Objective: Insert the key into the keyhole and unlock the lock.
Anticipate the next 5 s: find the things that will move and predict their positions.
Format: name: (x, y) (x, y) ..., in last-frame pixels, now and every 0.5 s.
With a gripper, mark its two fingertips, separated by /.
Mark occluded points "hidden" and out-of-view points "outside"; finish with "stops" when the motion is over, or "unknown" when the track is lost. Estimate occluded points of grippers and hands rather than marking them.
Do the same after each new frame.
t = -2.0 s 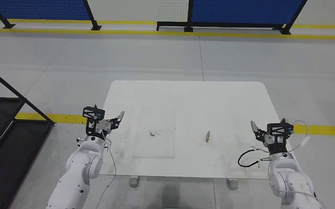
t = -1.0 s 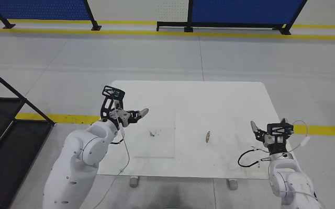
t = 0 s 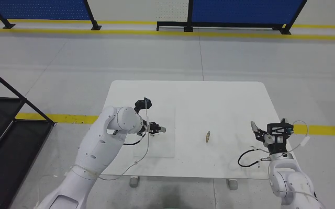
small metal key: (152, 134) (152, 134) (152, 134) (152, 134) (152, 134) (152, 134) (153, 134) (154, 134) (146, 135) (140, 132) (140, 132)
robot's left gripper: (142, 130)/(167, 130) (144, 135)/(162, 134) (147, 135)/(157, 135) (148, 134)/(156, 134) (151, 134)/(153, 133) (152, 134)/(152, 134) (152, 131)/(153, 131) (154, 134)/(155, 134) (145, 134)/(145, 134) (139, 131)/(139, 131) (139, 131)/(139, 131)
robot's right gripper: (247, 123)/(283, 120) (247, 123)/(283, 120) (247, 123)/(283, 120) (247, 123)/(283, 120) (247, 123)/(283, 120) (247, 123)/(283, 120) (247, 123)/(283, 120) (247, 123)/(283, 120) (247, 123)/(283, 120) (247, 123)/(283, 120) (234, 126)/(267, 120)

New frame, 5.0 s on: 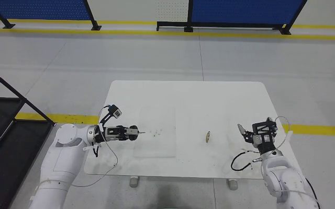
brass padlock: (208, 137) (208, 137) (208, 137) (208, 137) (208, 137) (208, 137) (208, 137) (208, 137) (203, 138) (192, 141) (181, 144)
robot's right gripper: (234, 126)/(267, 120) (209, 131)/(237, 120) (202, 133)/(230, 126) (197, 137)/(224, 131) (196, 141)/(222, 136) (196, 140)/(215, 137) (200, 138)/(213, 136) (200, 137)/(213, 136) (205, 137)/(206, 137) (193, 131)/(193, 131) (176, 142)/(176, 142)

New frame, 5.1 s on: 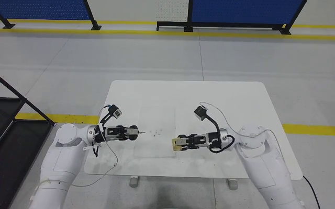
small metal key: (140, 132) (140, 132) (140, 132) (148, 131) (156, 130) (162, 129) (165, 128) (165, 127) (161, 126) (158, 126) (154, 120)
brass padlock: (178, 144) (177, 134) (176, 133) (176, 131) (177, 129) stops
robot's left gripper: (139, 131)/(139, 131) (139, 131)/(139, 131) (139, 131)/(139, 131) (140, 132)/(140, 132) (155, 131)/(155, 131) (163, 127)/(163, 127) (165, 126)/(165, 126) (165, 126)/(165, 126) (166, 126)/(166, 126) (156, 125)/(156, 125) (154, 119)/(154, 119)
robot's right gripper: (175, 143)/(175, 143) (173, 132)/(173, 133) (172, 131)/(172, 131) (174, 126)/(174, 126) stops

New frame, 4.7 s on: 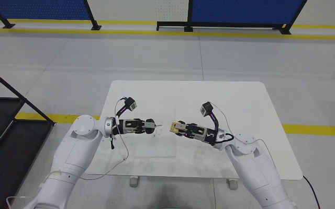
small metal key: (157, 125) (152, 117) (154, 112) (154, 114) (153, 116) (152, 118) (152, 120) (157, 125) (160, 129) (160, 131) (159, 134)
robot's left gripper: (156, 125)/(156, 125) (152, 116)/(152, 116) (154, 112)/(154, 112) (154, 113)/(154, 113) (153, 116)/(153, 117) (152, 118)/(152, 118) (153, 121)/(153, 121) (156, 122)/(156, 122) (160, 130)/(160, 130) (160, 131)/(160, 131) (158, 134)/(158, 135)
robot's right gripper: (174, 126)/(174, 126) (174, 126)/(174, 126) (174, 126)/(174, 126) (174, 126)/(174, 126) (174, 126)/(174, 126) (174, 126)/(174, 126) (174, 126)/(174, 126) (172, 132)/(172, 132) stops

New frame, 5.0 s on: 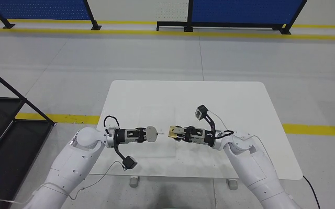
robot's left gripper: (158, 134)/(158, 135) (161, 136)/(161, 136) (161, 136)/(161, 136) (162, 136)/(162, 137) (162, 136)/(162, 136) (162, 136)/(162, 136) (163, 134)/(163, 134) (164, 135)/(164, 135) (163, 135)/(163, 135) (160, 138)/(160, 138) (161, 142)/(161, 142)
robot's right gripper: (172, 131)/(172, 131) (172, 133)/(171, 134) (171, 134)/(171, 134) (171, 134)/(171, 134) (171, 134)/(171, 134) (171, 133)/(171, 133) (171, 132)/(171, 132) (171, 132)/(171, 132) (171, 133)/(171, 133) (175, 138)/(175, 139) (174, 139)/(174, 139)

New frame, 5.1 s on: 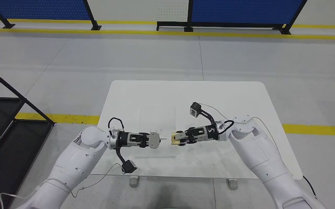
small metal key: (162, 139) (163, 140) (164, 141) (165, 141) (166, 140) (167, 140) (167, 140) (169, 140) (170, 140) stops
robot's left gripper: (161, 141)/(161, 142) (162, 142)/(162, 142) (163, 143)/(163, 143) (164, 143)/(164, 143) (165, 142)/(165, 142) (166, 142)/(166, 142) (166, 142)/(166, 142) (167, 142)/(167, 142) (169, 141)/(169, 141) stops

